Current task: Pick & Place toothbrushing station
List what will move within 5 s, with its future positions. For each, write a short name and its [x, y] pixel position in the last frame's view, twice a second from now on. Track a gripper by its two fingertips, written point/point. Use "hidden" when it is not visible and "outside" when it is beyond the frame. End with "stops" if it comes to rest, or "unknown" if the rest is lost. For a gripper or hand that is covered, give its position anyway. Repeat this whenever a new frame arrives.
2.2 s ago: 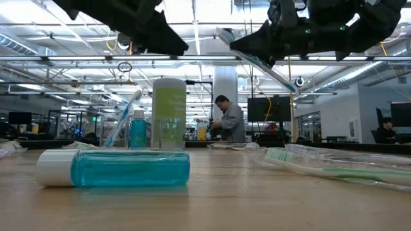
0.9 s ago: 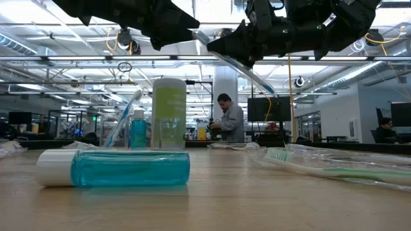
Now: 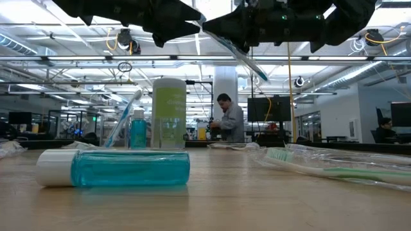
wrapped blue toothbrush: [232, 49] [231, 50] [231, 50] [230, 55] [228, 60] [212, 79] [193, 77] [174, 84] [166, 95] [166, 108] [166, 116]
robot's left gripper: [200, 28]/[199, 16] [200, 27]/[200, 15] [200, 26]/[200, 16] [200, 23]/[200, 19] [198, 29]/[198, 26] [193, 43]/[194, 41] [179, 45]/[181, 43] [166, 53]/[168, 51] [163, 67]/[166, 66] [166, 84]/[169, 84] [163, 87]/[167, 86]
robot's right gripper: [203, 27]/[203, 28] [203, 31]/[203, 32] [203, 31]/[203, 32] [203, 31]/[203, 32] [205, 39]/[205, 44] [230, 52]/[229, 58] [234, 60]/[232, 65] stops

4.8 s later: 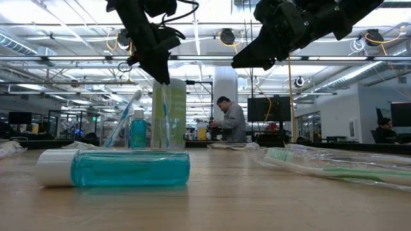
wrapped blue toothbrush: [166, 116] [165, 116] [172, 115] [176, 119] stops
robot's left gripper: [165, 86]/[168, 85] [163, 86]/[169, 86] [167, 66]/[174, 65] [126, 68]/[130, 63] [73, 47]/[65, 36] [28, 45]/[3, 24] outside outside outside outside outside
robot's right gripper: [234, 61]/[233, 65] [234, 61]/[233, 65] [234, 61]/[233, 65] [236, 66]/[235, 70] [237, 69]/[236, 72] stops

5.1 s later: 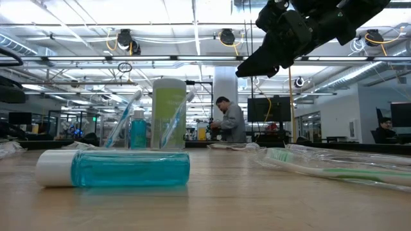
wrapped blue and white toothbrush: [4, 150] [6, 147] [14, 138] [29, 123] [74, 76] [127, 21] [126, 47] [120, 73] [122, 89] [123, 101] [124, 106]
robot's left gripper: outside outside [1, 142]/[6, 142] [33, 129]/[37, 128] [104, 45]/[105, 43] [142, 10]/[143, 9] [133, 50]/[134, 49] [124, 67]/[126, 66] [126, 84]/[128, 84] [129, 91]/[131, 90] [130, 97]/[132, 97]

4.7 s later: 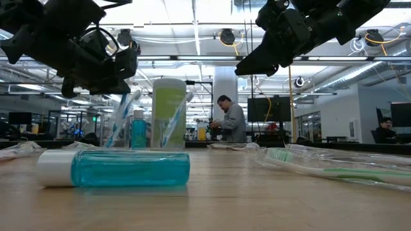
wrapped blue and white toothbrush: [123, 101] [125, 109] [125, 112] stops
robot's left gripper: [129, 91]/[131, 91] [132, 103]/[134, 102] [132, 109]/[141, 107] [131, 85]/[140, 82] [137, 92]/[145, 87] [136, 94]/[143, 91] [141, 89]/[141, 89] [134, 88]/[134, 88] [128, 94]/[131, 93] [127, 88]/[134, 84] [139, 38]/[138, 26]

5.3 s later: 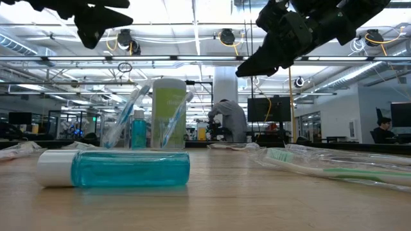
small blue mouthwash bottle: hidden hidden hidden hidden hidden hidden hidden [16, 121] [114, 70] [170, 53] [193, 43]
robot's left gripper: [132, 18]/[128, 2] [70, 49]/[60, 23] outside outside outside outside outside outside [101, 82]/[94, 82] [167, 62]/[165, 66] [187, 51]/[187, 55]
robot's right gripper: [238, 70]/[237, 74] [229, 50]/[227, 52] [228, 62]/[231, 65] [229, 63]/[232, 65] [229, 63]/[232, 65] [229, 63]/[232, 65] [229, 63]/[232, 65] [229, 63]/[232, 65] [227, 61]/[230, 64] [219, 51]/[218, 56] [209, 45]/[213, 57]

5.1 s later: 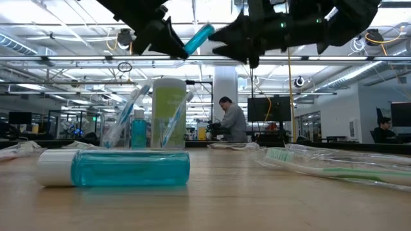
small blue mouthwash bottle: [196, 42] [198, 39] [198, 41] [199, 43] [200, 42] [198, 46] [201, 43] [214, 35] [228, 19] [232, 12] [232, 9]
robot's left gripper: [187, 52]/[187, 56] [191, 49]/[192, 52] [190, 49]/[190, 53] [189, 51]/[190, 54] [190, 46]/[192, 51] [187, 44]/[191, 52] [185, 42]/[190, 50] [170, 20]/[179, 21] [177, 5]/outside [199, 24]/[200, 9] [213, 20]/[215, 4]
robot's right gripper: [208, 40]/[213, 52] [205, 30]/[211, 43] [203, 26]/[210, 39] [205, 30]/[209, 37] [206, 30]/[209, 36] [208, 40]/[211, 45] [211, 36]/[214, 39] [224, 29]/[227, 32] [238, 12]/[239, 17] [243, 8]/[243, 14] [245, 1]/[244, 8]

